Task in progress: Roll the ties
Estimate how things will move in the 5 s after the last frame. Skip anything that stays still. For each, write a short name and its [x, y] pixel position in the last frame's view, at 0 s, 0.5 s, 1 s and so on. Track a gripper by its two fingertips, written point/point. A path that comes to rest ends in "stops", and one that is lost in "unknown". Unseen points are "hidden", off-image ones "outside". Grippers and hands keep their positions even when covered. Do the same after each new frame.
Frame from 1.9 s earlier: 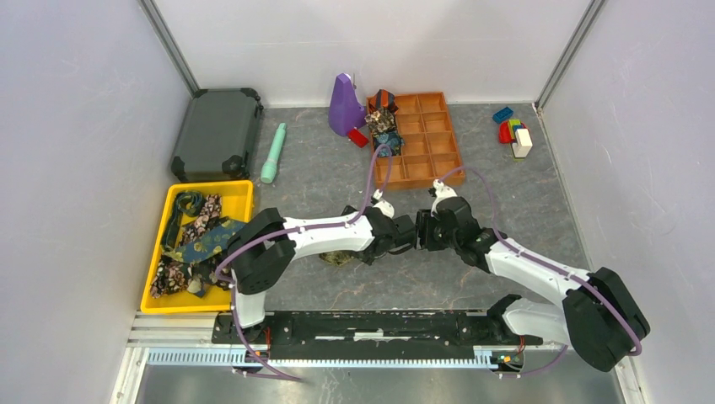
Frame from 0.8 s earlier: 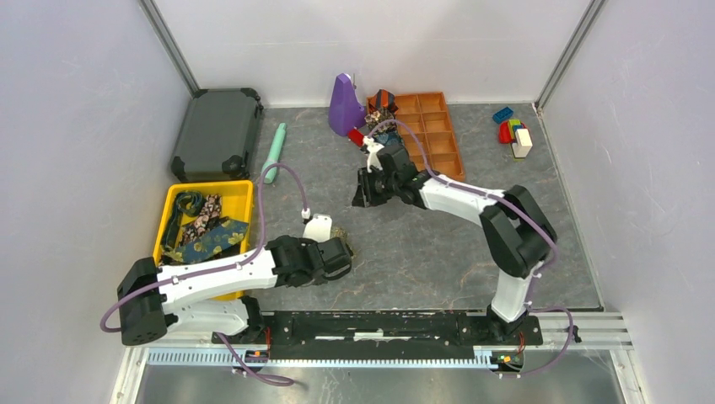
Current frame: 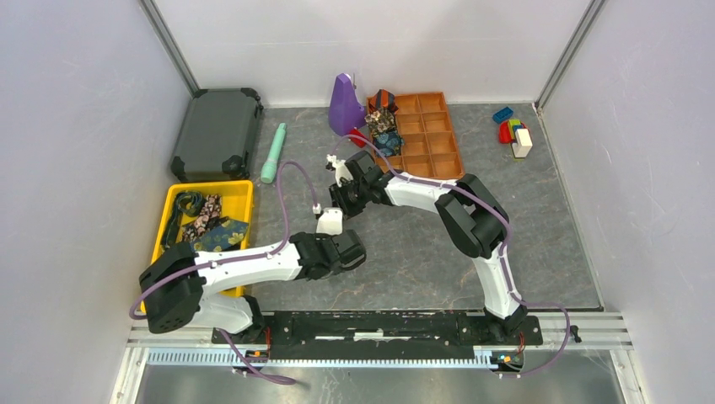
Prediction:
robot's left gripper: [329, 261]/[332, 261] [331, 257]/[334, 257] [327, 257]/[331, 257] [314, 270]/[314, 270] [322, 271]/[322, 271] [326, 264]/[326, 264] [319, 268]/[319, 268] [311, 260]/[315, 259] [311, 224]/[319, 225] [311, 221]/[318, 222] [301, 221]/[309, 221]
robot's right gripper: [333, 221]/[336, 219] [337, 231]/[339, 229] [339, 235]/[341, 234] [340, 234]/[342, 234] [341, 237]/[342, 236] [341, 245]/[341, 245] [342, 246]/[342, 246] [343, 245]/[343, 245] [362, 243]/[365, 242] [356, 277]/[358, 276] [342, 280]/[343, 280]

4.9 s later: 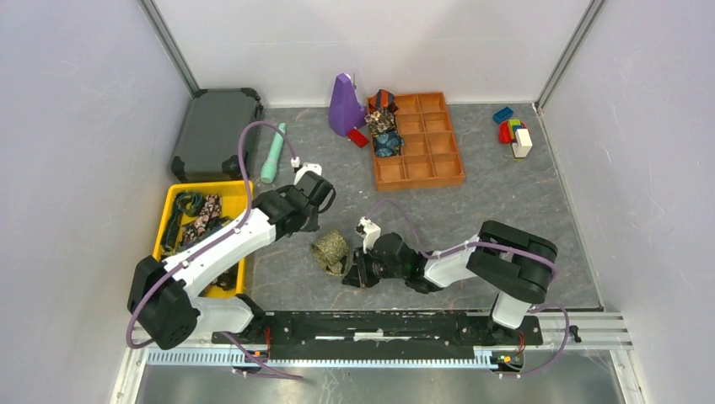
robot's left gripper: [302, 220]/[310, 221] [299, 223]/[307, 224] [298, 224]/[305, 225] [299, 224]/[306, 225] [306, 235]/[313, 235] [318, 234]/[324, 234] [319, 237]/[325, 237] [320, 239]/[325, 240] [321, 242]/[326, 243] stops
robot's right gripper: [343, 281]/[344, 280] [336, 277]/[338, 276] [335, 276]/[336, 275] [348, 262]/[349, 262] [357, 255]/[364, 251] [347, 254]/[361, 252] [341, 251]/[353, 253] [338, 247]/[349, 250] [335, 245]/[345, 249] [333, 245]/[342, 248] [334, 249]/[339, 250]

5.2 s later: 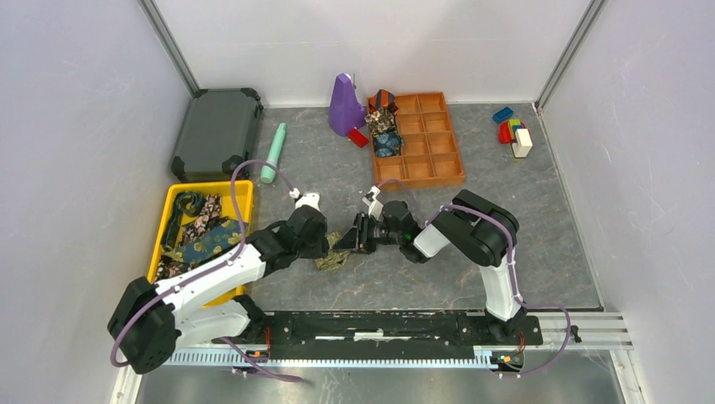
olive patterned rolled tie: [332, 251] [333, 252] [345, 225] [376, 168] [387, 158] [390, 165] stops
robot's left gripper: [316, 245]/[328, 246] [300, 232]/[316, 232] [287, 232]/[305, 233] [286, 231]/[304, 232] [286, 231]/[304, 232] [285, 231]/[304, 232] [285, 231]/[303, 232] [285, 230]/[303, 231] [278, 229]/[306, 230] [269, 227]/[301, 228] [267, 227]/[300, 228]
robot's right gripper: [334, 249]/[339, 250] [338, 249]/[342, 250] [348, 229]/[353, 230] [377, 167]/[383, 168] [398, 156]/[404, 158] [394, 166]/[401, 167] [391, 168]/[398, 169] [389, 163]/[408, 164] [396, 126]/[422, 123] [425, 194]/[452, 188] [426, 213]/[452, 208]

